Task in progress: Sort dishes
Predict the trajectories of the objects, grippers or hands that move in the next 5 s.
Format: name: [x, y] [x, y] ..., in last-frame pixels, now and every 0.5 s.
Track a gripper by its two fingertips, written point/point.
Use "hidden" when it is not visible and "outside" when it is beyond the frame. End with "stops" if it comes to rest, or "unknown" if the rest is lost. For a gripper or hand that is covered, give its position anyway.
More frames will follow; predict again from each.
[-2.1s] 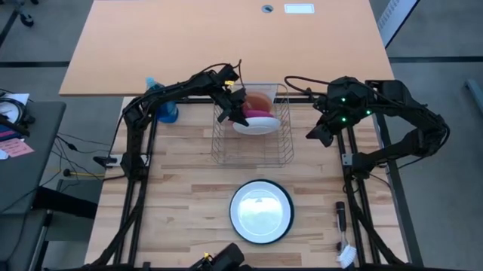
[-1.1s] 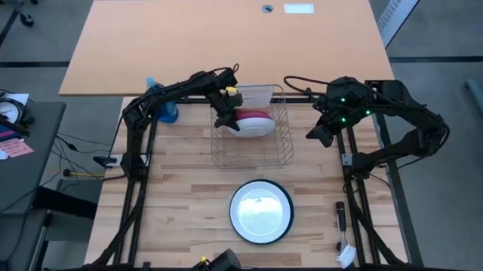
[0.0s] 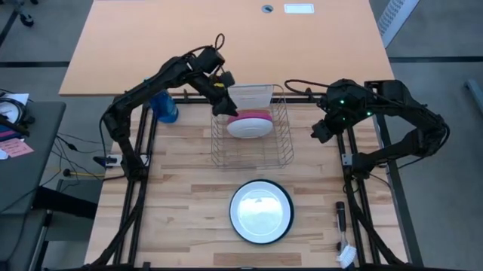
left gripper: [237, 117]/[237, 108] [236, 125]/[243, 108] [236, 154]/[241, 135] [234, 176]/[239, 158] [232, 199]/[236, 182] [230, 218]/[233, 201] [230, 223]/[232, 206] [230, 228]/[232, 210] [231, 231]/[232, 212] [235, 222]/[236, 207] [238, 219]/[241, 207]
right gripper: [311, 136]/[312, 127] [315, 132]/[319, 125] [318, 137]/[319, 130] [313, 163]/[314, 153] [309, 189]/[308, 175] [305, 211]/[304, 195] [306, 219]/[305, 202] [308, 226]/[306, 209] [308, 232]/[306, 214] stops

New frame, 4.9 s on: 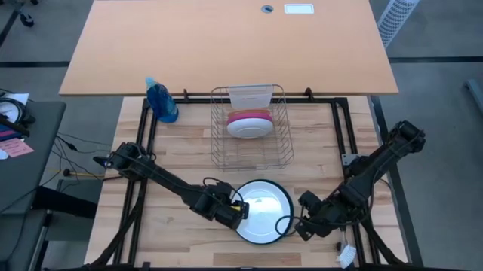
large white plate: [260, 212] [260, 212] [270, 215] [274, 216] stops
dark green plate: [262, 212] [262, 212] [271, 214] [275, 215] stops
left gripper: [238, 220]/[241, 207] [240, 216]/[242, 205] [249, 214]/[251, 205] [251, 214]/[254, 206] [252, 215]/[254, 207] [251, 215]/[254, 208] [250, 215]/[253, 209] stops
right gripper: [304, 230]/[303, 214] [316, 240]/[314, 224] [315, 234]/[313, 217] [311, 229]/[309, 213] [308, 225]/[306, 211] [303, 224]/[302, 212] [303, 221]/[302, 212] stops

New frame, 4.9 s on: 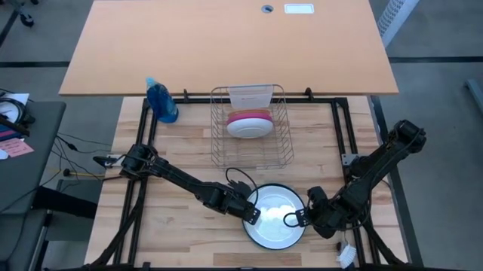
large white plate: [274, 217] [277, 219] [279, 221] [278, 222] [275, 224] [273, 225] [277, 220] [281, 217] [283, 218] stops
dark green plate: [274, 216] [276, 218] [278, 219] [277, 220] [275, 223] [274, 224] [278, 220] [281, 218] [283, 218] stops
left gripper: [249, 212]/[251, 209] [252, 212]/[253, 209] [254, 213]/[255, 210] [253, 213]/[255, 210] [253, 212]/[254, 209] [252, 211]/[254, 208] [255, 211]/[256, 208] [256, 211]/[258, 208] stops
right gripper: [303, 218]/[303, 215] [305, 219]/[304, 216] [306, 220]/[305, 217] [305, 223]/[304, 220] [303, 227]/[302, 223] [302, 228]/[301, 223] [305, 221]/[302, 213] [307, 215]/[303, 206] [307, 213]/[302, 203] [305, 211]/[300, 200] [305, 211]/[299, 199]

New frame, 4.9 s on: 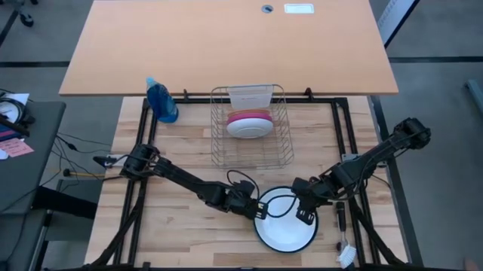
right gripper: [305, 211]/[299, 199] [306, 210]/[300, 199] [308, 210]/[302, 199] [310, 213]/[305, 202] [313, 218]/[309, 206] [313, 220]/[311, 207] [313, 219]/[311, 208] [312, 219]/[310, 209] [308, 218]/[307, 212] [305, 217]/[304, 214] [306, 215]/[305, 212]

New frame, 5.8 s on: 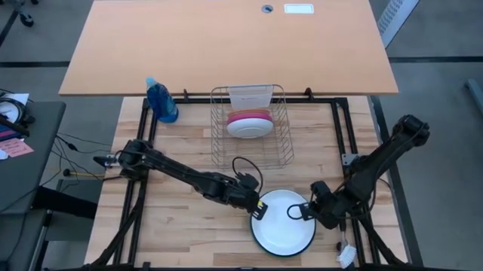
large white plate: [283, 222] [285, 223] [282, 224] [279, 223] [277, 221] [275, 218] [276, 218] [277, 216] stops
dark green plate: [283, 223] [285, 223] [282, 224] [279, 224] [276, 223] [275, 220] [275, 220] [275, 219] [276, 219] [276, 217] [274, 214]
left gripper: [253, 212]/[261, 198] [254, 222]/[263, 208] [259, 241]/[260, 226] [260, 256]/[263, 238] [261, 257]/[263, 238] [265, 248]/[265, 231] [263, 242]/[263, 229] [260, 240]/[259, 229] [259, 237]/[258, 231] [262, 235]/[260, 232] [265, 234]/[263, 231]
right gripper: [307, 212]/[306, 209] [305, 209]/[304, 205] [302, 207]/[301, 204] [299, 204]/[298, 201] [296, 200]/[295, 197] [294, 198]/[294, 195] [295, 198]/[294, 195] [296, 198]/[295, 195] [297, 199]/[296, 194] [301, 203]/[298, 193] [312, 203]/[308, 190]

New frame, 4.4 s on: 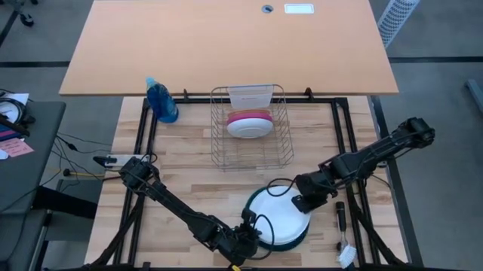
large white plate: [279, 215] [276, 213] [277, 212] [276, 212] [274, 212] [274, 211] [275, 211] [276, 210] [278, 190] [281, 140] [284, 90]
left gripper: [261, 236]/[260, 232] [264, 233]/[263, 230] [267, 234]/[265, 231] [268, 237]/[267, 232] [269, 240]/[268, 233] [265, 235]/[264, 227] [256, 219]/[254, 209] [246, 202]/[244, 192] [231, 183]/[229, 173] [210, 159]/[206, 151] [188, 135]/[183, 128]
right gripper: [300, 203]/[297, 194] [309, 203]/[305, 190] [326, 204]/[323, 190] [325, 212]/[321, 197] [312, 224]/[307, 207] [303, 230]/[298, 213] [301, 226]/[298, 214] [299, 222]/[298, 215] [304, 201]/[304, 196] [320, 154]/[320, 149] [335, 107]/[336, 101]

